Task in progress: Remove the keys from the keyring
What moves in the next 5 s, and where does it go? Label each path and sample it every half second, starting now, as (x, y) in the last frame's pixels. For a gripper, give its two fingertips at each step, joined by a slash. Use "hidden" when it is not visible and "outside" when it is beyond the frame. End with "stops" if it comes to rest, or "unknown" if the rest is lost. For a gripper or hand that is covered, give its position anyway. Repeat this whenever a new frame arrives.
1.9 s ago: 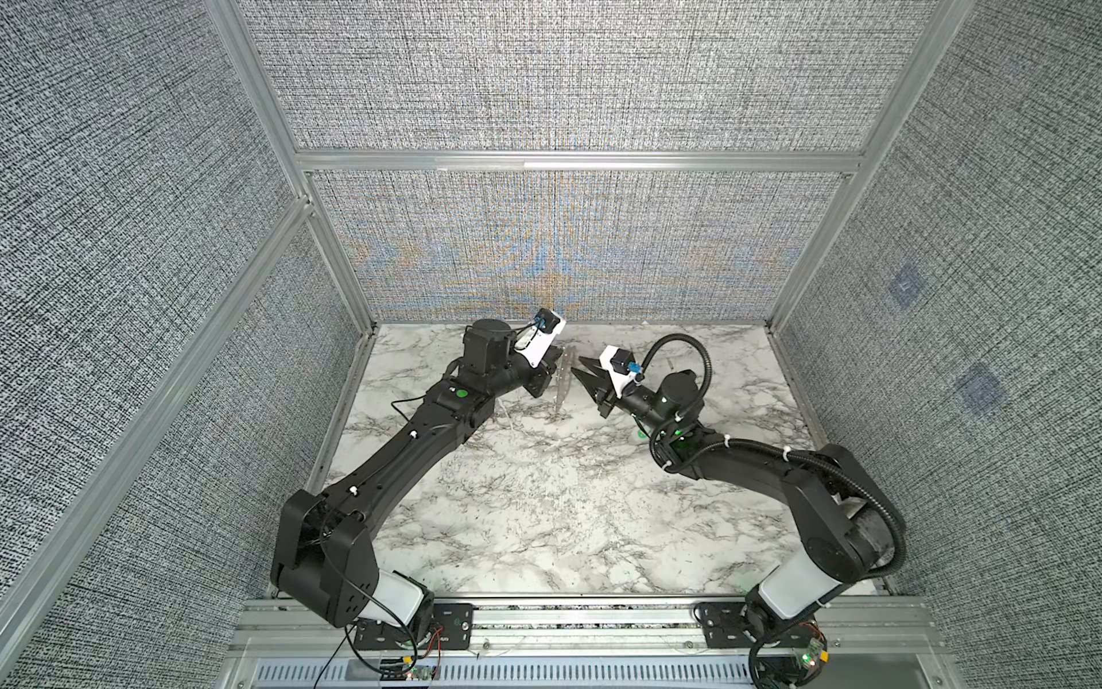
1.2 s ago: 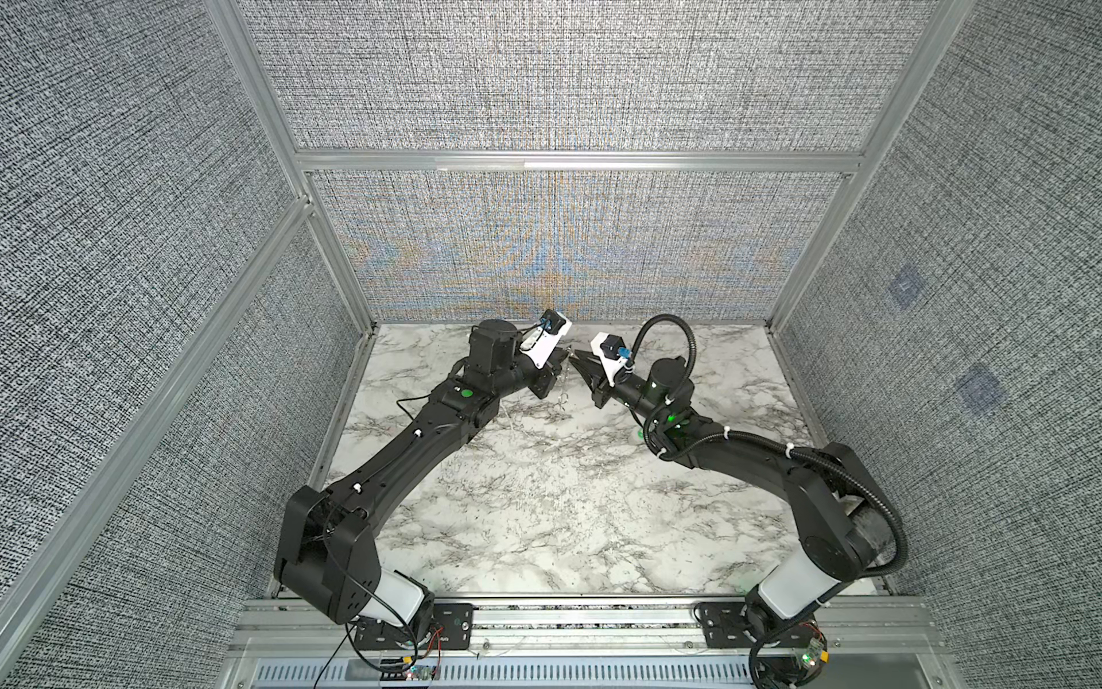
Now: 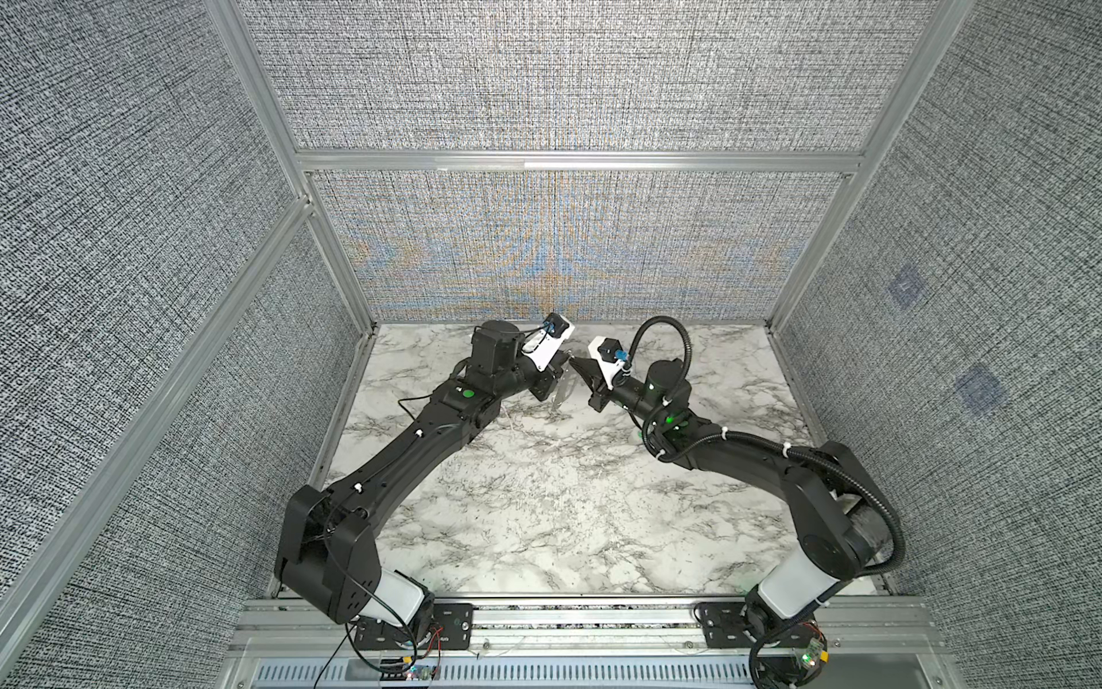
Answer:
large flat metal keyring: (565, 384) (568, 388) (568, 385) (570, 387) (574, 397) (579, 407) (575, 401) (570, 396) (553, 401) stops
small silver key: (570, 353) (568, 355) (568, 358) (561, 371) (538, 398) (515, 425) stops
robot's left gripper: (564, 354)/(566, 355) (562, 354)/(563, 356) (562, 355)/(563, 357) (564, 372)/(565, 373) (542, 389)/(543, 390) (516, 414)/(518, 414) (509, 420)/(512, 420) (493, 407)/(511, 408) (486, 389)/(505, 391) (432, 386)/(467, 386) (381, 430)/(426, 422)
robot's right gripper: (570, 360)/(571, 359) (573, 362)/(573, 361) (573, 358)/(574, 358) (578, 354)/(579, 354) (583, 359)/(584, 358) (584, 382)/(584, 381) (580, 383)/(581, 382) (571, 368)/(572, 368) (566, 374)/(573, 368) (604, 363)/(637, 342) (690, 400)/(733, 396)

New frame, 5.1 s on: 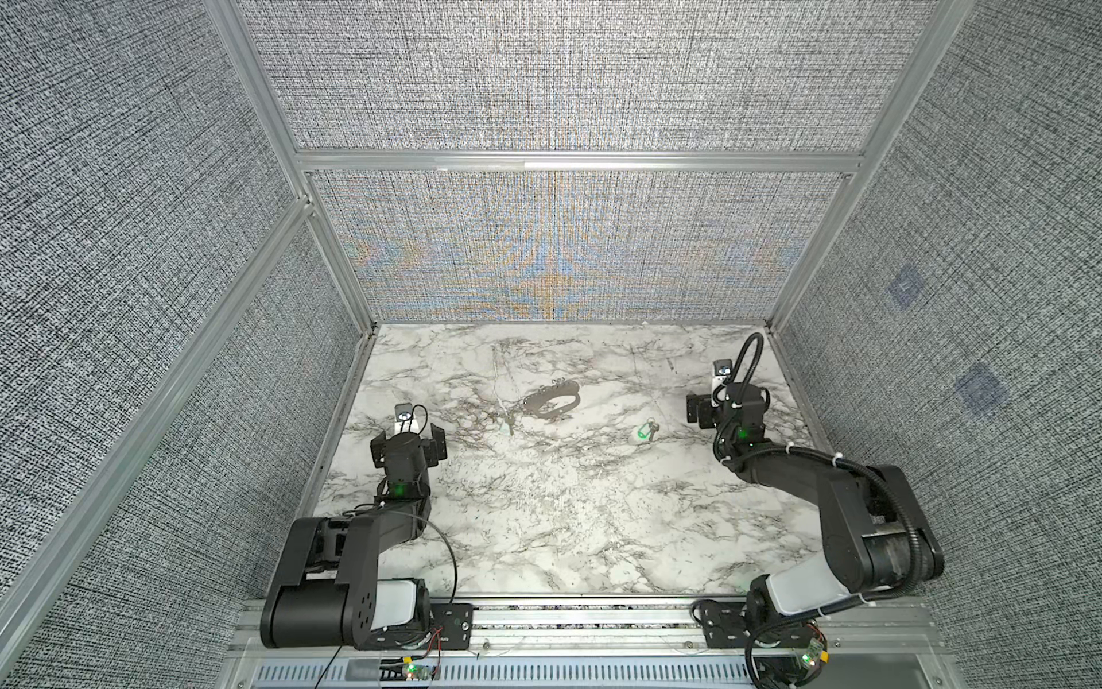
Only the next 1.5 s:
robot's right gripper: (692, 393)/(734, 390) (704, 388)/(747, 389) (706, 417)/(749, 419) (701, 416)/(743, 416)

